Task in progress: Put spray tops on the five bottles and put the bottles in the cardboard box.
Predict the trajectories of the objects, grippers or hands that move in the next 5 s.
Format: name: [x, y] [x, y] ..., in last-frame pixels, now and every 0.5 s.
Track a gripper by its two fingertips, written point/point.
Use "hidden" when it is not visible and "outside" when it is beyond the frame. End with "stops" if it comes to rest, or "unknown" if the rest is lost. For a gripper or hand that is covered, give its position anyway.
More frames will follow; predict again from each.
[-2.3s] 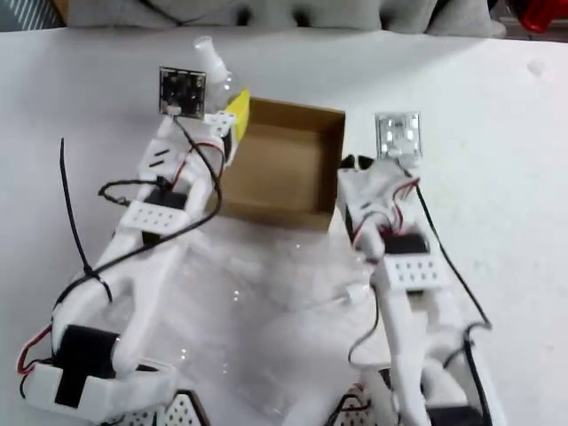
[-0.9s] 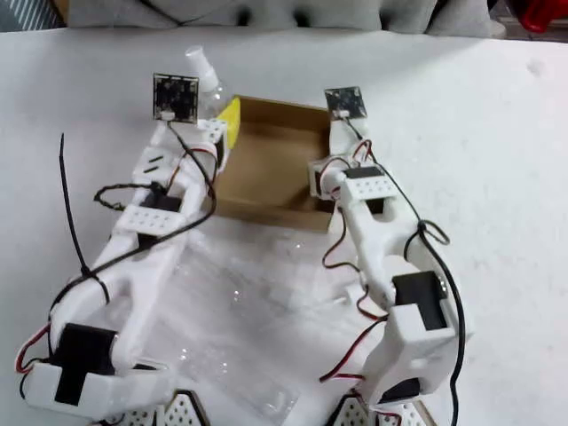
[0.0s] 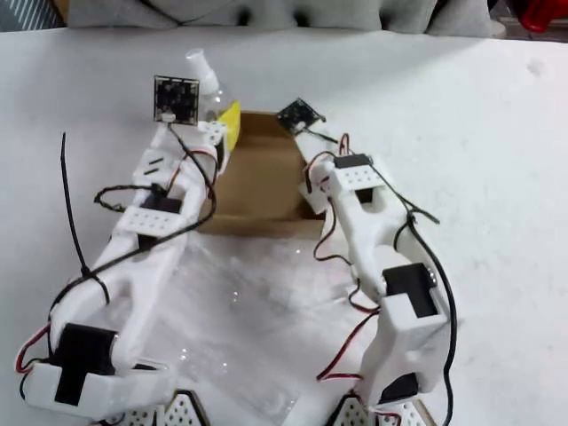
clear bottle with spray top: [212, 99] [215, 107] [215, 106] [215, 111] [219, 108] [220, 110] [221, 111] [223, 113] stops
left gripper: [197, 99]/[238, 101] [202, 107]/[241, 110] [201, 104]/[240, 106] [202, 109]/[240, 113] [205, 106]/[243, 109] [206, 106]/[244, 110] [205, 108]/[248, 114] [205, 111]/[254, 119] [204, 114]/[261, 125] [188, 128]/[250, 141] [171, 142]/[239, 157]

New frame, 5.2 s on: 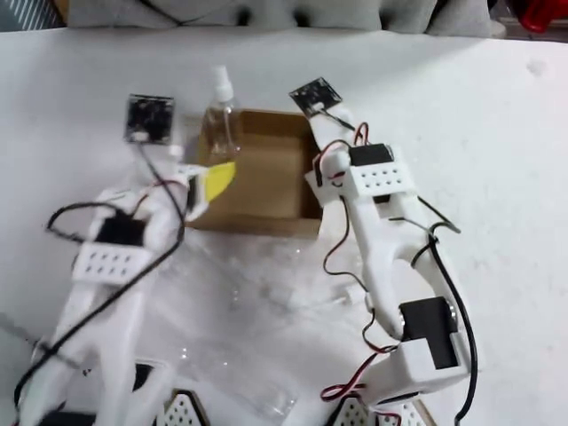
left gripper: [164, 147]/[235, 163] [142, 216]/[198, 247] [126, 272]/[169, 315] [135, 280]/[174, 322] [135, 281]/[175, 315] [108, 262]/[161, 268] [128, 269]/[152, 284] [142, 271]/[154, 287] [106, 251]/[119, 263] [71, 232]/[83, 238] [42, 215]/[54, 218]
right gripper: [320, 189]/[331, 182] [321, 190]/[332, 182] [321, 190]/[332, 183] [321, 190]/[332, 183] [321, 190]/[332, 183] [321, 190]/[332, 183] [321, 190]/[332, 183] [315, 202]/[324, 195] [281, 264]/[287, 256] [247, 327]/[250, 316] [220, 381]/[220, 369]

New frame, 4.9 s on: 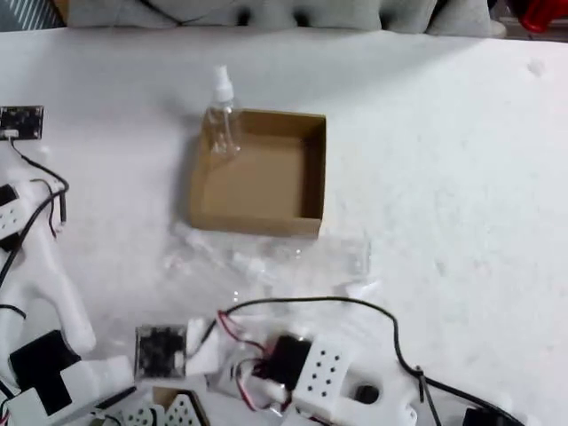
clear plastic bottle: [148, 346] [148, 346] [148, 346] [148, 346] [148, 346] [148, 346] [147, 338] [143, 327] [138, 315] [133, 303] [134, 300]
clear plastic bottle: [209, 279] [209, 279] [209, 279] [209, 279] [209, 279] [209, 279] [209, 279] [210, 275] [212, 271] [213, 266] [213, 266]
clear plastic bottle: [248, 383] hidden hidden hidden hidden hidden hidden hidden hidden [233, 405] [233, 405]
left gripper: [43, 216]/[55, 218] [38, 212]/[51, 215] [13, 208]/[26, 209] outside outside outside outside outside outside outside [49, 197]/[63, 208]
right gripper: [220, 376]/[220, 365] [220, 399]/[219, 388] [219, 405]/[217, 393] [219, 398]/[217, 386] [219, 409]/[217, 398] [216, 410]/[214, 399] [206, 394]/[205, 383] [202, 373]/[202, 361] [199, 350]/[201, 339] [196, 328]/[200, 317] [200, 326]/[203, 315]

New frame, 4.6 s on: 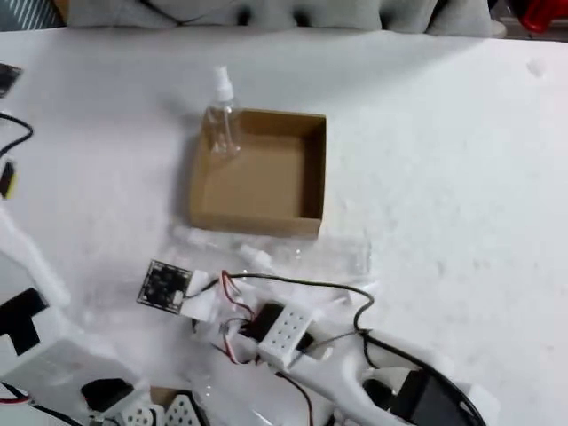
left gripper: [0, 176]/[12, 185] [56, 207]/[72, 221] [87, 250]/[111, 275] [103, 255]/[123, 284] [118, 261]/[136, 292] [157, 278]/[172, 319] [147, 272]/[163, 311] [147, 272]/[162, 310] [157, 272]/[173, 311] [162, 279]/[176, 320] [163, 280]/[177, 322]
right gripper: [197, 328]/[201, 318] [205, 320]/[209, 310] [227, 298]/[233, 288] [236, 291]/[242, 282] [245, 284]/[252, 275] [248, 280]/[256, 272] [251, 264]/[258, 255] [288, 250]/[295, 242] [312, 231]/[321, 225] stops

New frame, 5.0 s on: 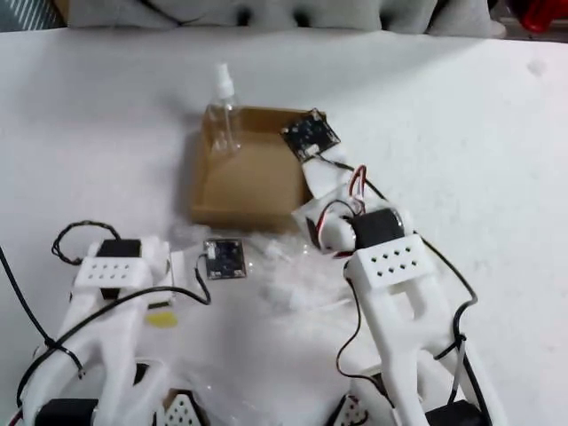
clear plastic bottle: [139, 296] [139, 296] [139, 294] [141, 285] [132, 267] stops
white spray top: [344, 297] [344, 297] [344, 297] [344, 297] [344, 297] [344, 297] [344, 297] [344, 297] [344, 293] [379, 290] [424, 287]
white spray top: [296, 303] [296, 303] [296, 303] [296, 303] [296, 303] [296, 303] [296, 303] [298, 298] [304, 290] stops
left gripper: [163, 280]/[177, 322] [162, 278]/[172, 319] [159, 276]/[171, 313] [152, 269]/[179, 301] [131, 256]/[162, 283] stops
right gripper: [311, 231]/[320, 225] [311, 231]/[320, 225] [317, 237]/[326, 230] [344, 268]/[352, 260] [366, 304]/[370, 294] [370, 300]/[372, 288] [366, 308]/[364, 295] [361, 304]/[359, 291] [355, 290]/[353, 277] [396, 287]/[395, 274] [455, 284]/[455, 272]

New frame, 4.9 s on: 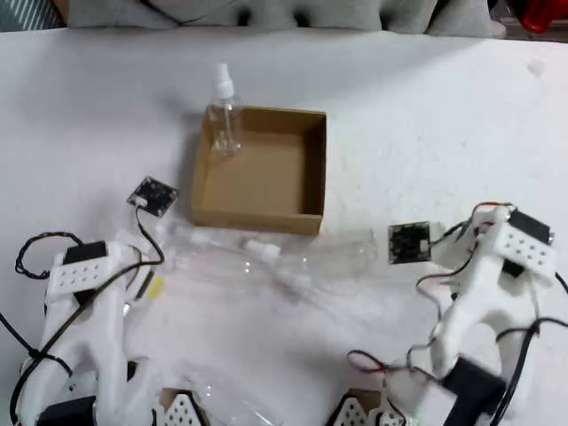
clear plastic bottle: [132, 267] [132, 267] [132, 267] [132, 267] [132, 267] [132, 267] [132, 267] [120, 252] [124, 219] [174, 198] [216, 196]
white spray top: [424, 288] [425, 287] [426, 286] [426, 286] [426, 286] [427, 285] [442, 264] [437, 235] [415, 191] [402, 149] [381, 104]
left gripper: [131, 256]/[162, 283] [131, 256]/[162, 283] [131, 256]/[162, 283] [131, 256]/[162, 283] [131, 256]/[162, 283] [131, 256]/[162, 283] [131, 256]/[162, 283] [111, 242]/[147, 266] [110, 208]/[155, 220] [161, 184]/[207, 192] [200, 181]/[247, 190]
right gripper: [453, 286]/[452, 272] [463, 278]/[468, 269] [473, 270]/[485, 265] [469, 262]/[486, 269] [461, 258]/[482, 276] [450, 267]/[468, 284] [456, 247]/[465, 258] [442, 216]/[453, 227] [409, 168]/[425, 177] [386, 118]/[406, 125] [358, 67]/[384, 70]

